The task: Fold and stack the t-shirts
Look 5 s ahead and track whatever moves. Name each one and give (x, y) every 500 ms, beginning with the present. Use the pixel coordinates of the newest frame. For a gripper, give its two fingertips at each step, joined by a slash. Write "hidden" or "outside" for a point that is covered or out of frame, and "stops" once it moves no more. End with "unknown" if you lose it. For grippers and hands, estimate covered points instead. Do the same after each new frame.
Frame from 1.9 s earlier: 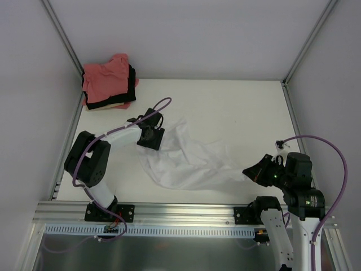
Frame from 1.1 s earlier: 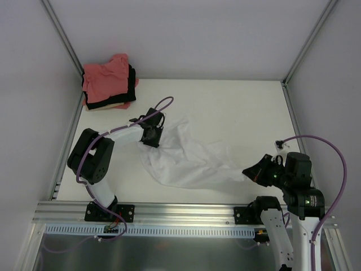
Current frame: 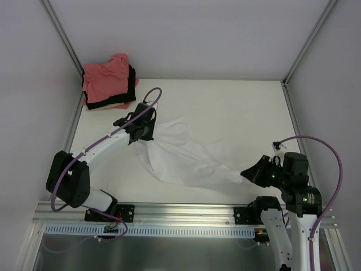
white t-shirt: (186, 159) (184, 149) (187, 133) (193, 150) (200, 171) (202, 151) (195, 135) stops
robot's left gripper: (149, 135)/(149, 135) (137, 115)/(137, 115) (111, 98)/(112, 98) (98, 118)/(99, 118) (105, 111)/(105, 111) (153, 89)/(153, 89) (139, 88)/(157, 90) (147, 101)/(164, 99) (158, 141)/(173, 137) (163, 150)/(178, 147) (163, 150)/(178, 147)
robot's right gripper: (243, 173)/(243, 173) (251, 154)/(251, 154) (273, 112)/(273, 112) (285, 133)/(285, 133) (287, 111)/(287, 111) (248, 83)/(248, 83) (232, 82)/(244, 90) (229, 90)/(244, 96) (221, 134)/(235, 143) (224, 144)/(239, 153) (225, 145)/(240, 154)

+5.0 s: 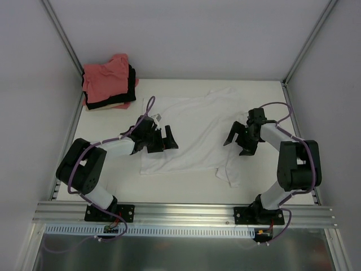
white t-shirt: (195, 133) (196, 132) (200, 135) (205, 138) (206, 141) (205, 142) (205, 143) (204, 147) (199, 159) stops
robot's left gripper: (163, 150)/(178, 147) (160, 150)/(175, 147) (158, 150)/(174, 149) (155, 150)/(171, 148) (151, 149)/(167, 146) (143, 152)/(160, 149) (160, 127)/(176, 124) (163, 135)/(178, 130) (156, 154)/(171, 150) (155, 142)/(170, 139) (152, 145)/(168, 144)
robot's right gripper: (225, 145)/(240, 154) (241, 150)/(241, 150) (255, 150)/(255, 150) (261, 151)/(262, 152) (267, 149)/(274, 153) (251, 127)/(264, 137) (225, 107)/(235, 117) (222, 123)/(232, 134) (227, 142)/(239, 153) (232, 100)/(243, 110) (230, 109)/(239, 119)

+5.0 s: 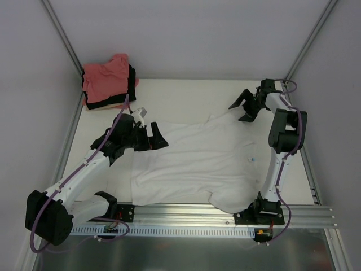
robot's left gripper: (152, 145)/(168, 144) (150, 148)/(166, 146) (148, 151)/(165, 149) (147, 151)/(163, 149) (147, 151)/(163, 149) (145, 155)/(162, 153) stops
robot's right gripper: (230, 109)/(239, 119) (234, 119)/(234, 119) (241, 109)/(245, 114) (240, 117)/(243, 122) (238, 119)/(238, 119) (238, 120)/(238, 120) (236, 141)/(237, 142) (237, 149)/(241, 154) (239, 137)/(242, 140) (240, 131)/(242, 134) (239, 133)/(242, 136)

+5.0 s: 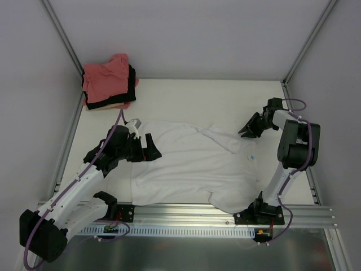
white t-shirt: (197, 164) (197, 164) (198, 162) (201, 158) (204, 155) (204, 155) (204, 155) (204, 155) (204, 155) (204, 148) (204, 145)
robot's left gripper: (145, 155)/(161, 154) (144, 155)/(160, 154) (144, 155)/(160, 154) (150, 143)/(167, 141) (139, 107)/(156, 104) (134, 117)/(147, 112) (139, 115)/(150, 110) (144, 118)/(152, 114) (148, 118)/(148, 118) (148, 107)/(149, 107) (147, 107)/(147, 107)
robot's right gripper: (240, 133)/(242, 135) (239, 134)/(239, 134) (239, 115)/(239, 115) (236, 102)/(236, 102) (233, 99)/(233, 99) (232, 101)/(232, 101) (232, 102)/(232, 102) (232, 102)/(232, 102) (233, 102)/(233, 102) (235, 90)/(235, 90) (237, 96)/(237, 96)

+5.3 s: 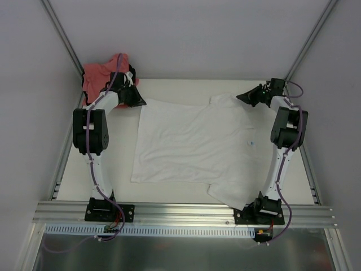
white t-shirt: (204, 146) (202, 148) (198, 151) (198, 153) (197, 155) stops
robot's left gripper: (145, 104)/(146, 104) (145, 107)/(146, 107) (144, 105)/(144, 105) (144, 110)/(144, 110) (143, 111)/(144, 111) (143, 112)/(143, 112) (142, 114)/(142, 114) (138, 120)/(146, 117) (138, 120)/(145, 117) (135, 122)/(141, 120) (137, 121)/(141, 119)
robot's right gripper: (237, 97)/(237, 97) (240, 99)/(240, 99) (237, 124)/(237, 124) (239, 142)/(239, 143) (233, 142)/(243, 155) (227, 127)/(236, 140) stops

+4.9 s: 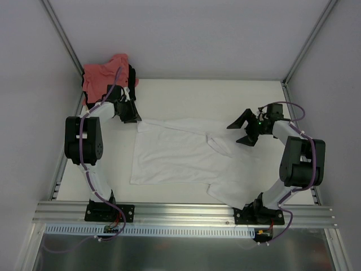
white t-shirt: (198, 157) (198, 157) (198, 157) (196, 154) (192, 150) stops
robot's left gripper: (137, 121)/(141, 119) (137, 121)/(141, 119) (139, 122)/(140, 121) (140, 115)/(140, 115) (141, 102)/(142, 102) (142, 103)/(143, 103) (142, 117)/(144, 116) (137, 119)/(143, 116) (134, 111)/(141, 108) (135, 113)/(141, 111) (137, 113)/(138, 113)

